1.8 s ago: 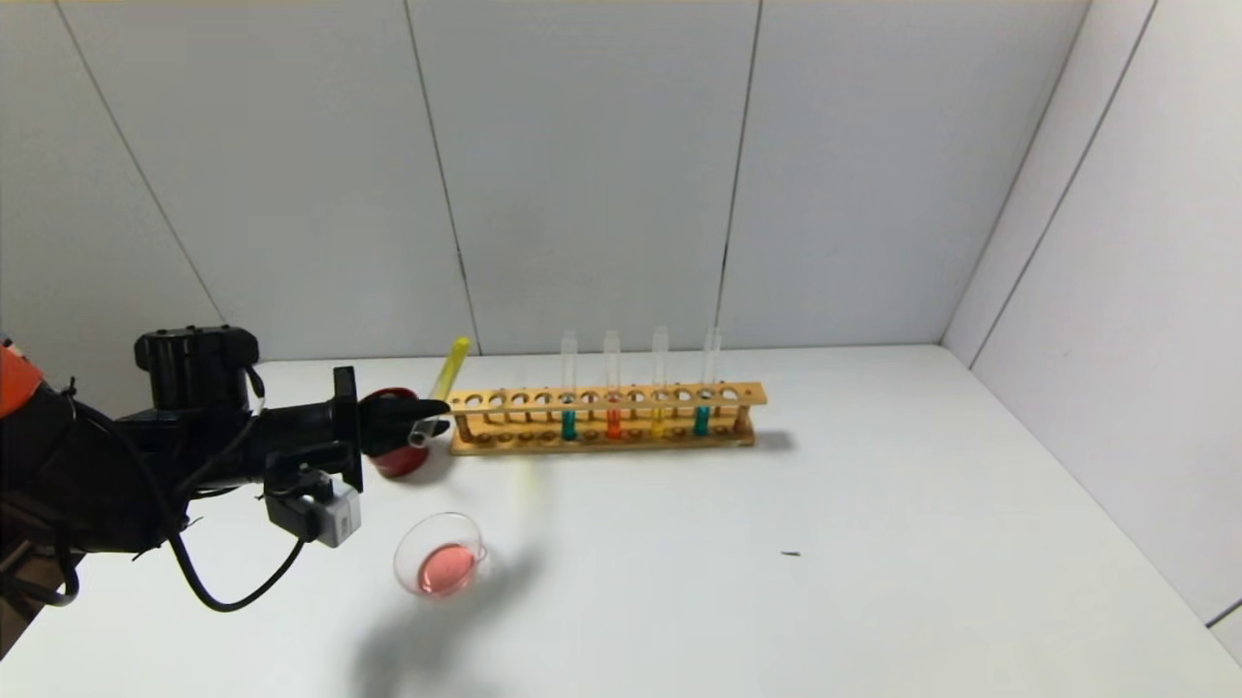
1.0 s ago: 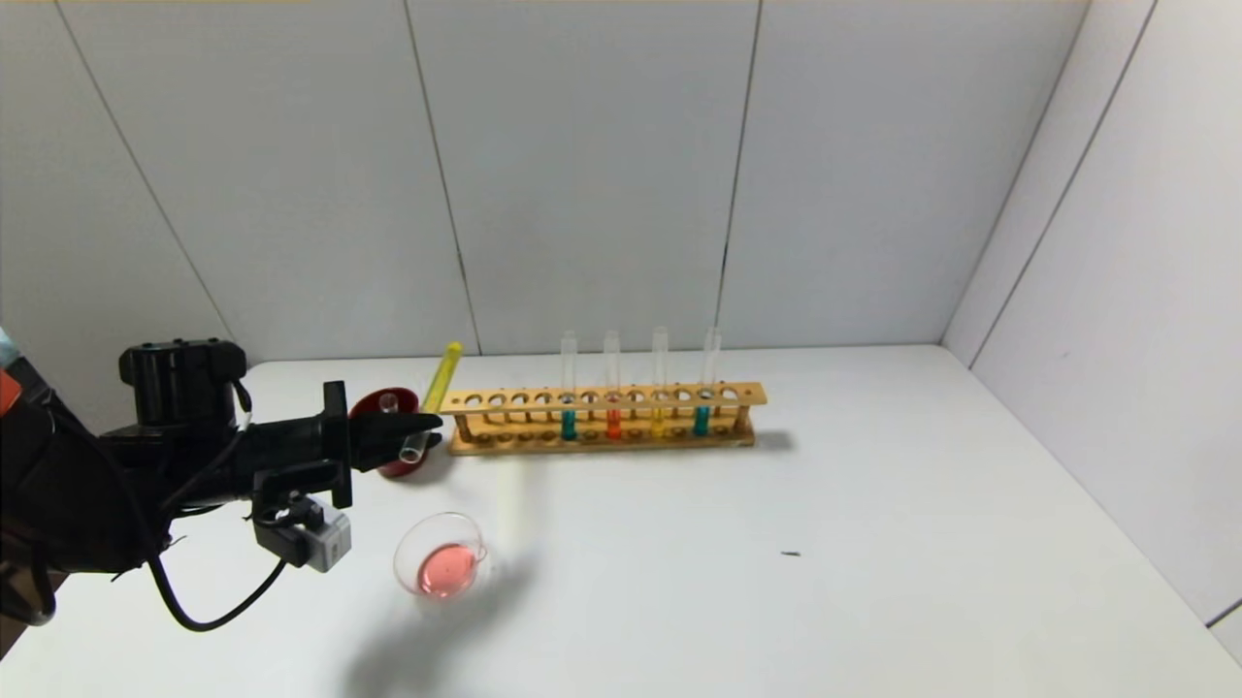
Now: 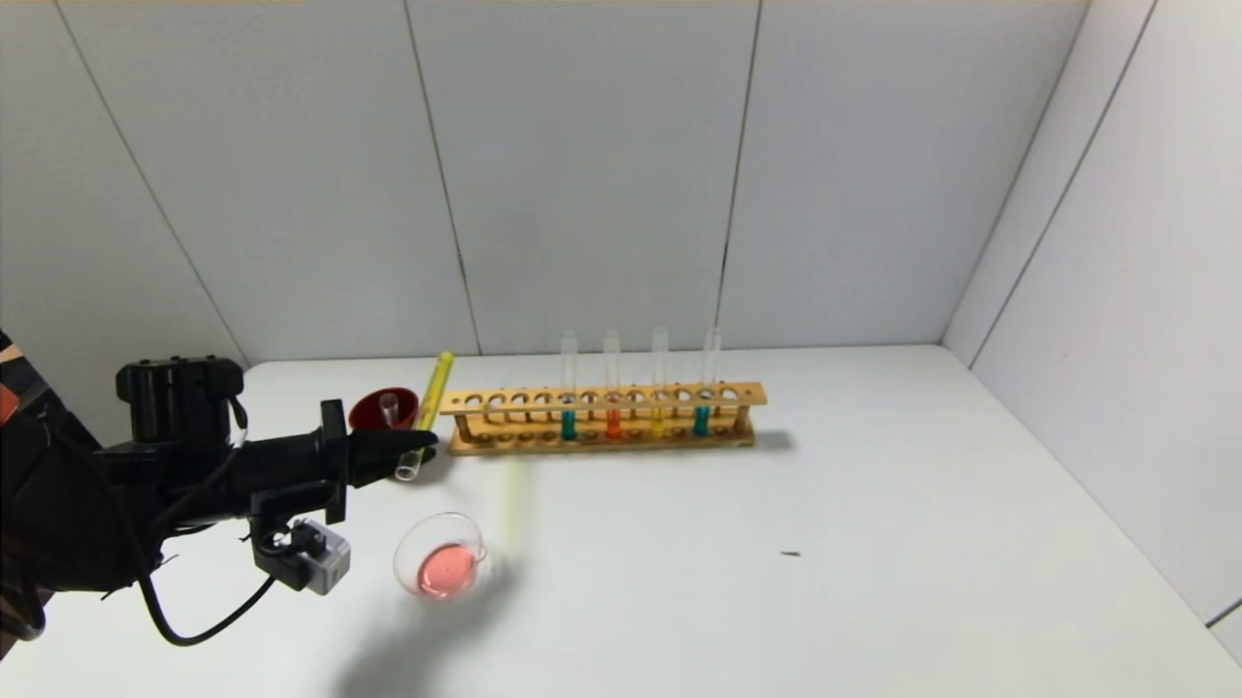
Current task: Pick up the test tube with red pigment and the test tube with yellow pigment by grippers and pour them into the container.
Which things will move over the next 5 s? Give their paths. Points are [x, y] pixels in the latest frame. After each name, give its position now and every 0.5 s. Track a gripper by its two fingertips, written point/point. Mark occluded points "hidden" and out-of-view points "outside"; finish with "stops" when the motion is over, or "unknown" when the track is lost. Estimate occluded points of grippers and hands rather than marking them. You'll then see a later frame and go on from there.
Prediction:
test tube with yellow pigment: [427, 413] [425, 414] [421, 415] [423, 412] [419, 401] [418, 391] [418, 380] [419, 372] [420, 362] [415, 354] [391, 339]
robot's left gripper: [431, 438]/[429, 448] [426, 439]/[424, 449] [426, 441]/[424, 450] [428, 437]/[425, 446] [425, 427]/[423, 436] [424, 424]/[422, 433] [423, 413]/[421, 420] [425, 407]/[423, 414] [429, 397]/[426, 403] [428, 391]/[425, 397] [396, 355]/[396, 366]

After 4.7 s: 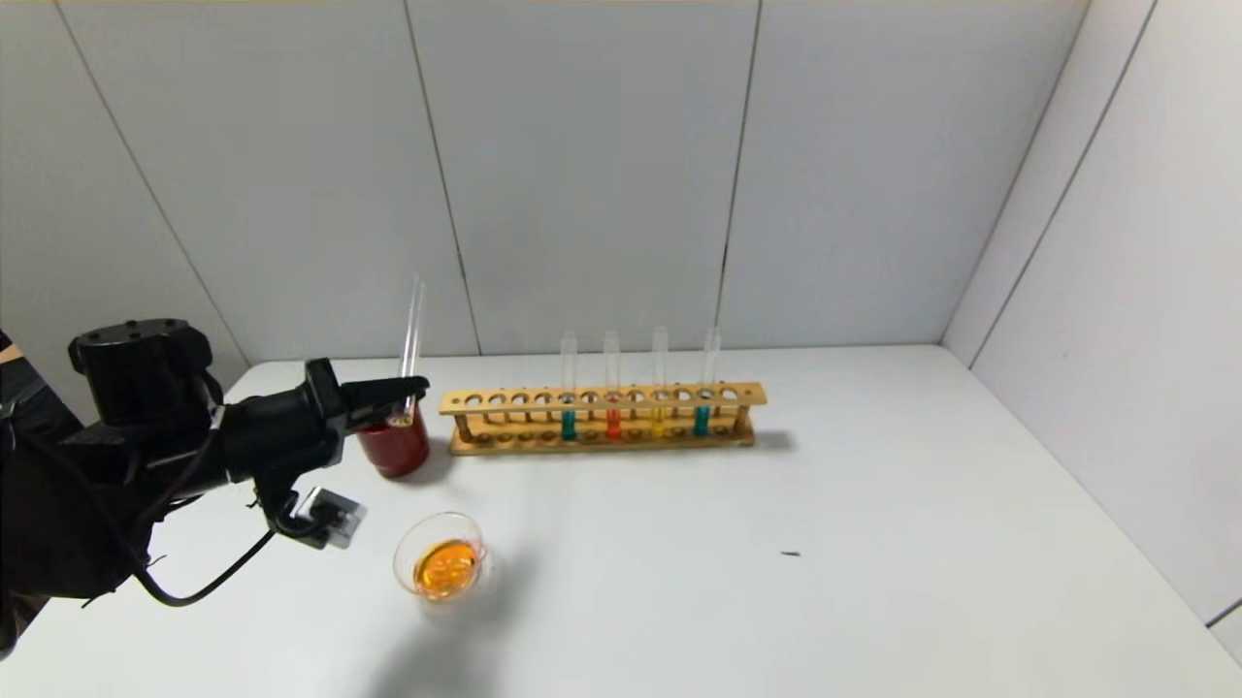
test tube with yellow pigment: [409, 351] [375, 329] [323, 340] [330, 366] [356, 391] [371, 408] [377, 413] [394, 417] [404, 418] stops
robot's left gripper: [421, 383]/[419, 390] [396, 306]/[403, 319] [317, 277]/[334, 284] [335, 320]/[351, 324] [360, 353]/[374, 355] [362, 377]/[376, 379] [359, 378]/[372, 379] [354, 377]/[384, 379] [327, 351]/[410, 359] [312, 312]/[402, 320] [220, 252]/[332, 262]

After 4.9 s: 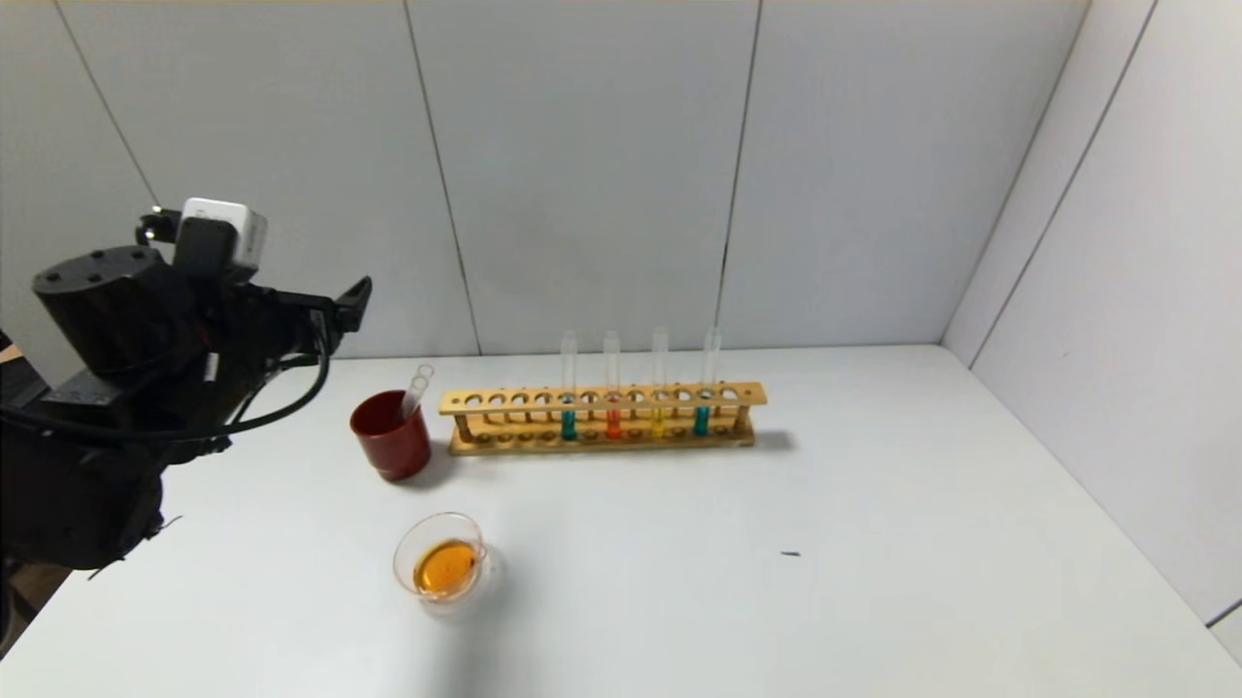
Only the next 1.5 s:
robot's left gripper: [264, 270]/[365, 279] outside/[157, 267] outside outside

